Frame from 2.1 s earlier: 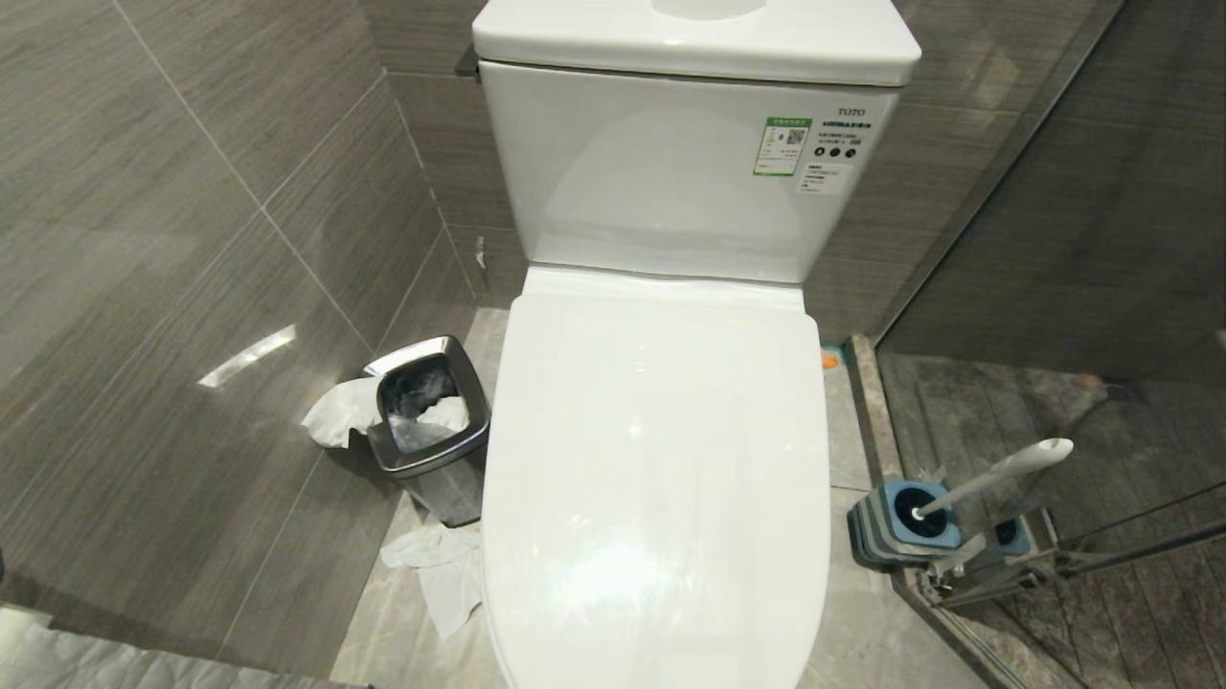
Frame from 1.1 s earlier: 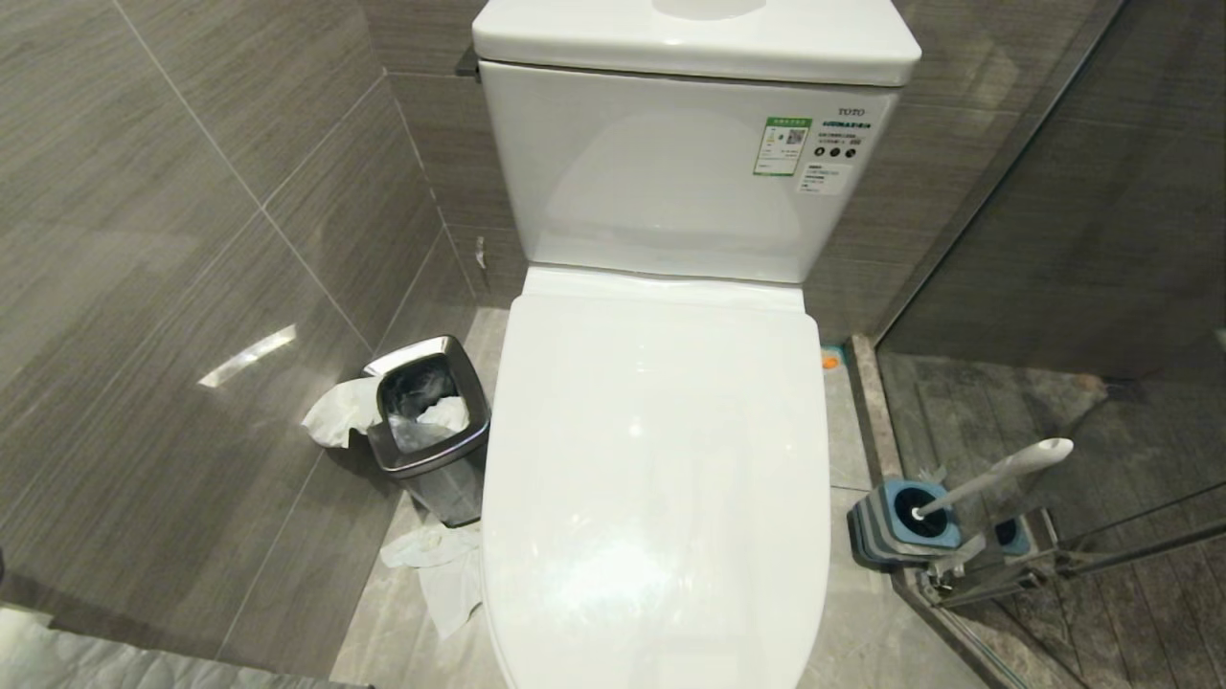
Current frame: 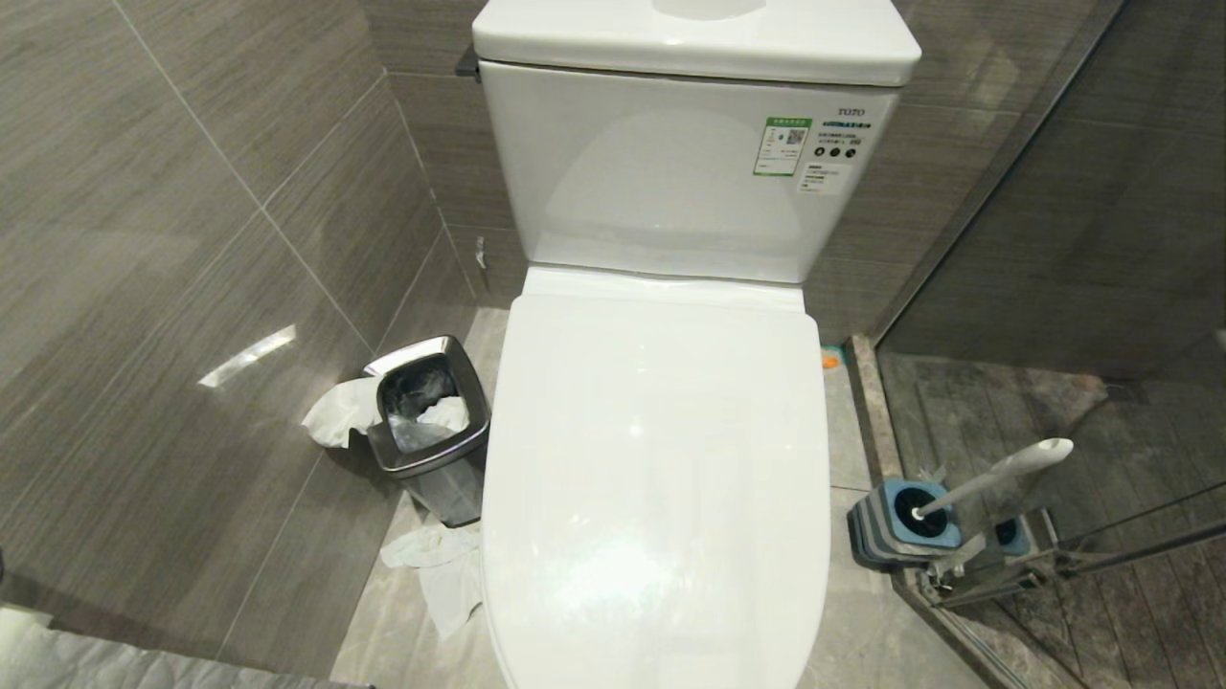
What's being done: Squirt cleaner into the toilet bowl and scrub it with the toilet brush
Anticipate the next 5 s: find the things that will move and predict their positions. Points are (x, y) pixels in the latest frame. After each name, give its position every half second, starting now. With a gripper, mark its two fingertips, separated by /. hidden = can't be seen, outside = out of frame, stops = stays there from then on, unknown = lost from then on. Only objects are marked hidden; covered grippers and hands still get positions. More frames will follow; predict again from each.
robot's left gripper: outside outside outside outside outside outside (22, 595)/(26, 597) (166, 525)/(170, 527) (269, 453)/(271, 455) (328, 394)/(330, 395) (388, 411)/(391, 412)

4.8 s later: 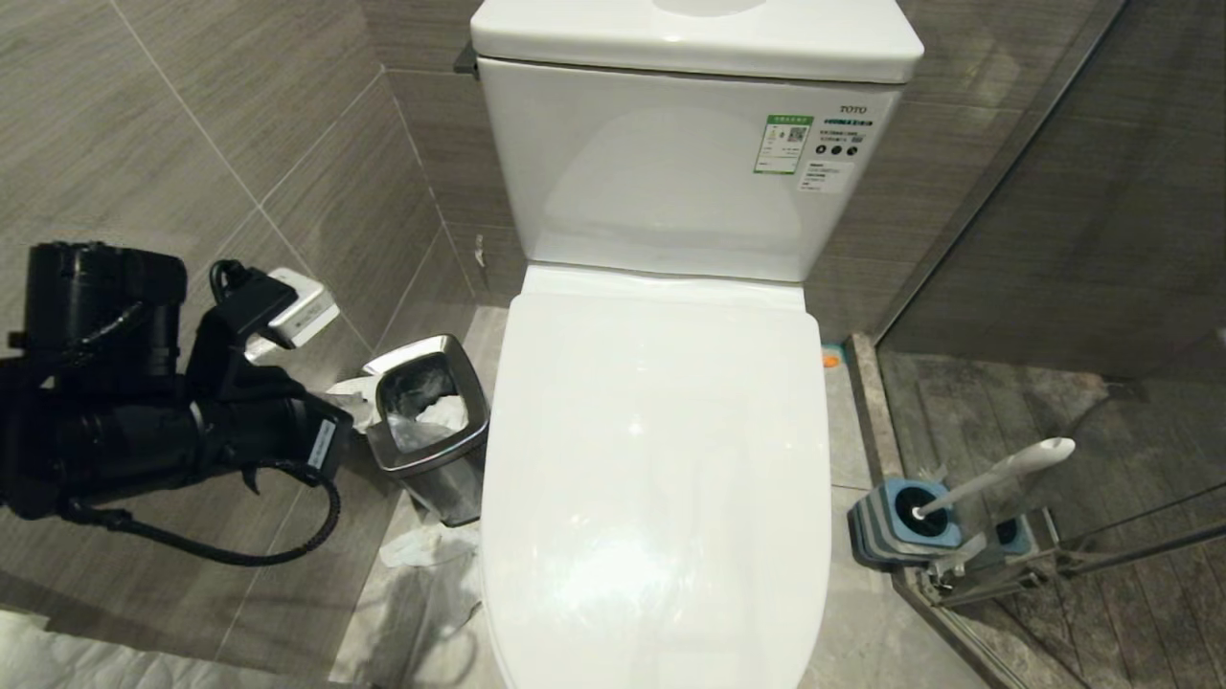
robot's left gripper: (361, 404)/(363, 405) (440, 408)/(442, 408) (462, 354)/(463, 354) (456, 367)/(457, 366) (408, 457)/(408, 456) (387, 538)/(387, 538) (402, 582)/(402, 580) (411, 598)/(409, 600) (430, 588)/(428, 591) (450, 549)/(449, 549) (443, 512)/(433, 490)

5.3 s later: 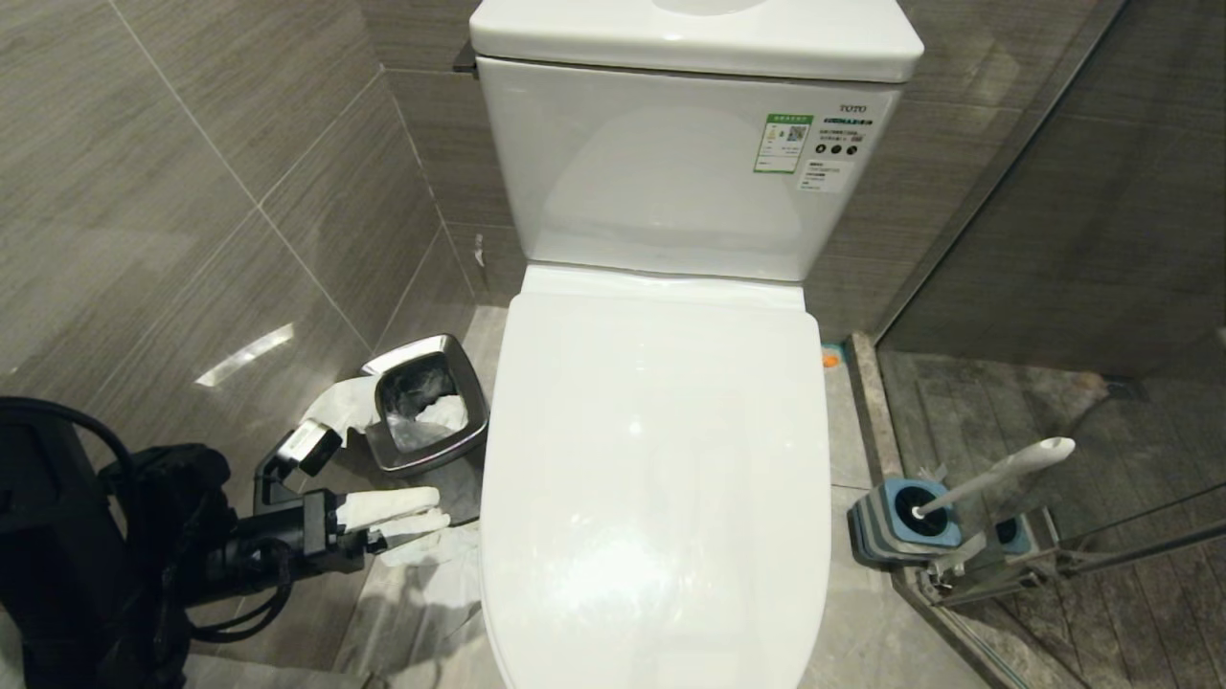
robot's left gripper: (444, 520)/(434, 496) (447, 542)/(437, 518) (460, 558)/(453, 547) (472, 569)/(466, 561) (480, 578)/(482, 576) (493, 584)/(500, 589) (503, 598)/(519, 612) (515, 619)/(526, 636) (523, 652)/(530, 673) (527, 653)/(528, 683) (521, 646)/(510, 677)

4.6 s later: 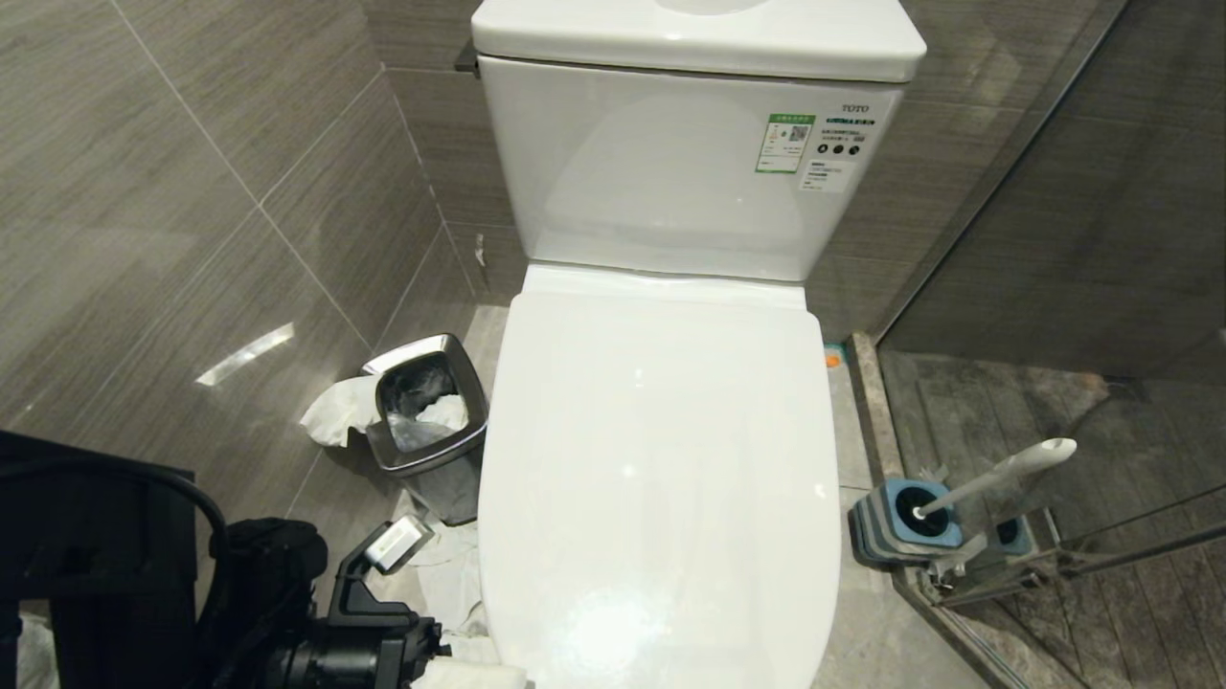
white toilet lid: (659, 509) (659, 511) (660, 512) (662, 513) (664, 513) (666, 509) (670, 504) (675, 483) (681, 452) (691, 362) (698, 267)
white toilet seat ring: (657, 521) (657, 522) (659, 524) (660, 526) (662, 526) (665, 525) (668, 521) (673, 504) (679, 478) (689, 393) (698, 293)
robot's left gripper: (527, 650)/(527, 680) (519, 644)/(508, 675) (515, 628)/(501, 662) (511, 607)/(492, 637) (501, 575)/(478, 594) (496, 493)/(473, 493) (492, 480)/(463, 482) (487, 468)/(447, 474) (492, 439)/(445, 453) (492, 358)/(432, 341) (484, 287)/(412, 239)

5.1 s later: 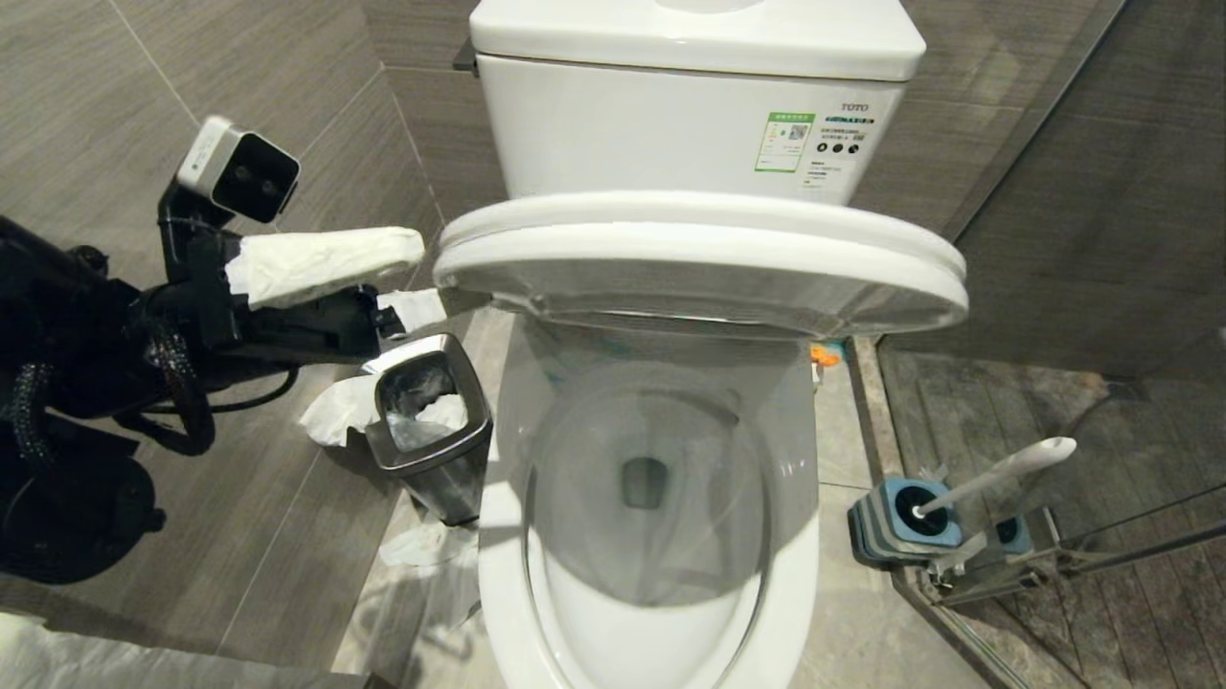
white toilet lid: (699, 255) (703, 175) (702, 151) (700, 132) (698, 122) (694, 119) stops
white toilet seat ring: (699, 279) (703, 197) (700, 168) (698, 146) (694, 132) (690, 125) stops
robot's left gripper: (482, 276)/(410, 223) (476, 202)/(405, 137) (483, 147)/(450, 122) (485, 95)/(477, 76) (505, 108)/(518, 108) (517, 125)/(550, 129) (520, 136)/(562, 144) (519, 143)/(561, 150) (487, 74)/(507, 23) outside (334, 1)/outside

